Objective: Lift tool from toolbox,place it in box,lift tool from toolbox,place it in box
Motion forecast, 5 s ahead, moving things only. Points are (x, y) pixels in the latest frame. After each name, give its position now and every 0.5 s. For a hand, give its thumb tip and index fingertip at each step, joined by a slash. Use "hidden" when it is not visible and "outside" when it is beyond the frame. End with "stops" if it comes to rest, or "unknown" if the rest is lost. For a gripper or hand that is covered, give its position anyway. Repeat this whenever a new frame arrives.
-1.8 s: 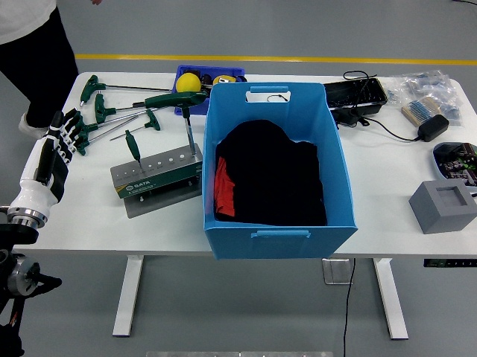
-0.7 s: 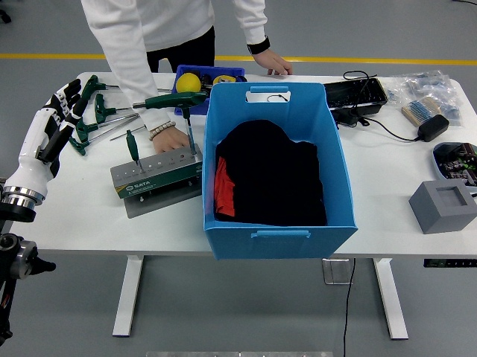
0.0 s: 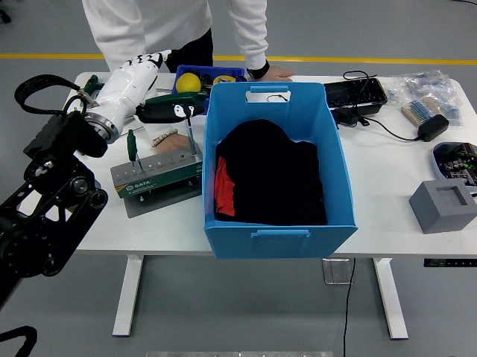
large green T-handle hex key: (180, 113) (180, 113) (180, 113) (181, 115) (181, 115) (180, 114) (181, 113) (185, 102) (186, 92) (185, 81) (187, 61)
white and black robot hand: (203, 109)/(171, 52) (213, 124)/(192, 73) (208, 127)/(186, 87) (208, 131)/(185, 97) (207, 129)/(182, 98) (206, 125)/(178, 98) (206, 120)/(177, 96) (207, 106)/(181, 86) (205, 93)/(185, 75) (201, 80)/(185, 63) (202, 60)/(188, 44)

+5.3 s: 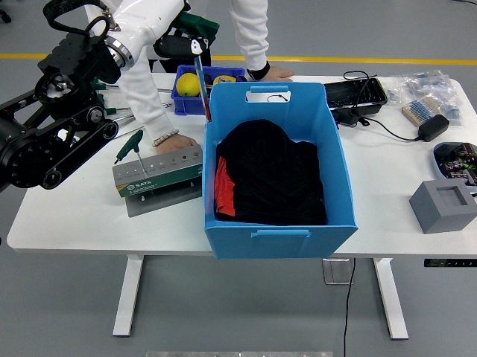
large green T-handle hex key: (192, 44) (258, 76) (260, 128) (260, 150) (272, 162) (262, 166) (252, 180) stops
white and black robot hand: (207, 44)/(192, 28) (273, 77)/(278, 71) (274, 127)/(278, 121) (275, 148)/(275, 139) (291, 159)/(292, 140) (305, 150)/(309, 105) (283, 132)/(286, 82) (194, 114)/(183, 76) (168, 118)/(145, 104) (162, 122)/(130, 123) (170, 134)/(137, 149)
human hand on the left: (197, 145)/(182, 160) (197, 145)/(182, 160) (197, 145)/(182, 160) (197, 145)/(182, 160) (197, 145)/(182, 160) (197, 145)/(182, 160) (191, 146)/(177, 160) (167, 153)/(151, 161) (167, 152)/(150, 162) (171, 152)/(154, 163) (171, 152)/(154, 163)

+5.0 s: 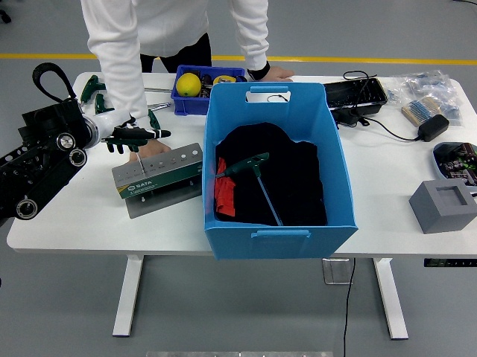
small green T-handle hex key: (131, 152) (132, 152) (133, 152) (134, 152) (136, 151) (138, 149) (138, 146) (139, 134) (137, 115) (138, 101) (158, 87)
grey and green metal tool rack: (162, 179) (162, 179) (162, 179) (162, 179) (164, 180) (165, 180) (167, 180) (170, 175) (171, 166) (173, 167) (171, 173)
white and black robot hand: (170, 134)/(137, 149) (171, 142)/(141, 152) (171, 143)/(143, 155) (171, 141)/(144, 157) (171, 140)/(144, 158) (172, 143)/(146, 157) (172, 149)/(147, 148) (167, 144)/(146, 127) (162, 125)/(141, 106) (162, 107)/(142, 88) (184, 93)/(162, 70)
human hand on the left: (171, 152)/(154, 163) (171, 152)/(154, 163) (171, 152)/(154, 163) (170, 152)/(154, 162) (168, 154)/(154, 158) (140, 109)/(125, 118) (114, 52)/(100, 62) (137, 65)/(128, 72) (180, 131)/(176, 137) (168, 144)/(183, 140) (155, 135)/(164, 133)

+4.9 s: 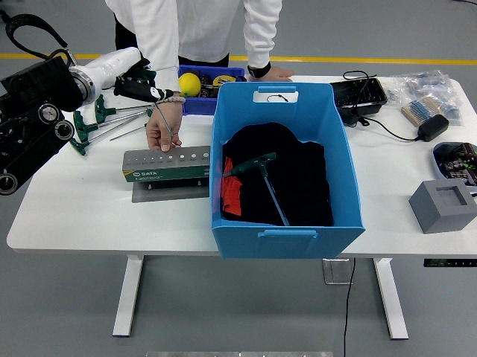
small green T-handle hex key: (147, 88) (204, 83) (258, 150) (283, 203) (298, 229) stops
white and black robot hand: (173, 94)/(151, 71) (229, 92)/(210, 66) (283, 163)/(270, 138) (298, 169)/(293, 136) (292, 131)/(288, 100) (209, 109)/(202, 99) (161, 213)/(171, 199) (149, 184)/(162, 167) (144, 171)/(152, 158) (110, 154)/(124, 131) (103, 152)/(123, 129)
human hand on the left: (165, 150)/(180, 146) (113, 76)/(101, 84) (93, 15)/(83, 16) outside outside outside outside outside outside outside outside
human hand on the right: (267, 80)/(291, 80) (267, 80)/(291, 80) (260, 70)/(280, 75) (171, 39)/(184, 43) (58, 45)/(72, 49) outside outside outside outside outside outside

